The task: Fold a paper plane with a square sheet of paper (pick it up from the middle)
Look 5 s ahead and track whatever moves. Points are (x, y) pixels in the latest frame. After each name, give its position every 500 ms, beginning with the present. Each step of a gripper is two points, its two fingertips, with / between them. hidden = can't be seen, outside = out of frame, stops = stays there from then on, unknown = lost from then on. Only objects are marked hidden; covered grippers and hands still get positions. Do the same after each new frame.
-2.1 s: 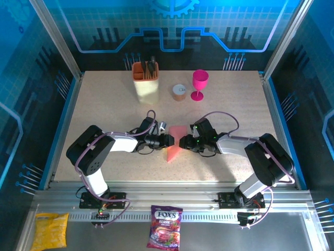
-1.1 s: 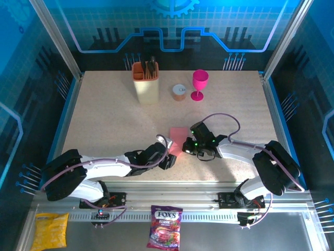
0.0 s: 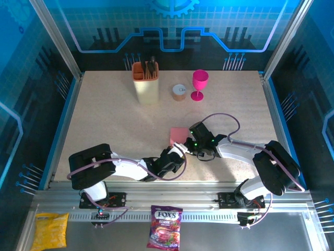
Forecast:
robot's left gripper: (175, 150)/(182, 156) (169, 152)/(177, 158) (170, 151)/(177, 157) (173, 153)/(175, 154) (172, 152)/(177, 156) (169, 150)/(177, 158) (175, 148)/(180, 155) (178, 151)/(178, 151) (178, 150)/(178, 150) (176, 151)/(176, 151) (180, 145)/(180, 145)
robot's right gripper: (184, 149)/(185, 150) (185, 150)/(185, 150) (185, 150)/(185, 150) (185, 151)/(185, 151) (184, 150)/(186, 150) (184, 149)/(185, 149) (185, 148)/(185, 148) (185, 148)/(185, 148) (184, 142)/(191, 145) (190, 142)/(196, 145) (192, 146)/(197, 149)

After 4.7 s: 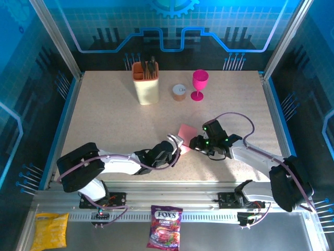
robot's left gripper: (179, 149)/(179, 149) (177, 143)/(177, 143) (174, 142)/(174, 142) (173, 142)/(174, 142) (172, 144)/(174, 145) (175, 158)/(175, 159) (172, 157)/(172, 157) (172, 156)/(172, 156) (172, 156)/(172, 156) (175, 152)/(176, 152) (172, 158)/(172, 158)
robot's right gripper: (191, 146)/(197, 148) (191, 146)/(197, 149) (186, 146)/(192, 149) (185, 145)/(186, 146) (185, 149)/(185, 150) (184, 149)/(184, 149) (185, 150)/(185, 150) (187, 145)/(188, 145) (174, 147)/(174, 147) stops

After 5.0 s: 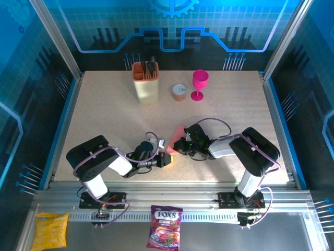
robot's left gripper: (172, 158)/(172, 158) (171, 154)/(171, 154) (172, 146)/(172, 146) (169, 152)/(169, 152) stops
robot's right gripper: (174, 148)/(174, 148) (174, 148)/(174, 148) (174, 148)/(174, 148) (174, 148)/(174, 148) (176, 149)/(176, 149) (171, 148)/(171, 148) (177, 150)/(178, 150) (199, 146)/(199, 147) (191, 148)/(194, 150) (189, 148)/(192, 149) (187, 144)/(188, 145)

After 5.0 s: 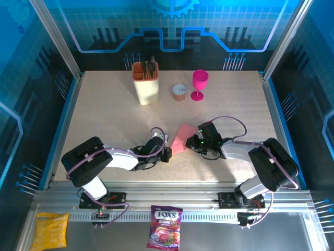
robot's left gripper: (170, 152)/(170, 152) (165, 155)/(171, 158) (172, 155)/(179, 162) (172, 151)/(179, 157) (175, 149)/(181, 156) (178, 153)/(178, 153) stops
robot's right gripper: (186, 144)/(189, 145) (188, 147)/(188, 147) (188, 146)/(188, 146) (188, 145)/(189, 145) (188, 145)/(189, 145) (188, 145)/(189, 145) (188, 142)/(195, 146) (193, 146)/(197, 147) (191, 147)/(193, 147) (188, 147)/(190, 147) (184, 133)/(186, 133)

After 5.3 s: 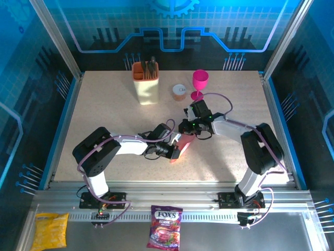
pink sheet of paper: (183, 142) (181, 143) (181, 143) (180, 143) (180, 143) (179, 142) (178, 142) stops
robot's left gripper: (179, 155)/(179, 155) (177, 156)/(177, 156) (178, 152)/(178, 152) (177, 154)/(177, 154) (175, 154)/(175, 154) (173, 152)/(173, 152) stops
robot's right gripper: (179, 131)/(179, 131) (179, 138)/(179, 138) (178, 137)/(178, 137) (177, 137)/(177, 137) (177, 137)/(177, 137) (176, 137)/(177, 137) (176, 137)/(177, 137) (176, 137)/(177, 137) (177, 135)/(178, 135) (182, 143)/(182, 143) (176, 146)/(176, 146)

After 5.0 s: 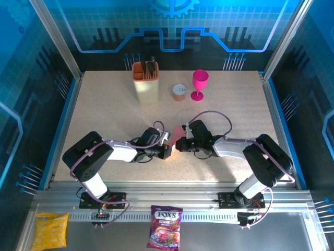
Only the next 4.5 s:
robot's left gripper: (171, 151)/(171, 151) (171, 151)/(171, 151) (168, 147)/(172, 148) (173, 151)/(173, 151) (172, 153)/(172, 153) (168, 156)/(168, 156) (159, 165)/(159, 165) (171, 150)/(171, 150) stops

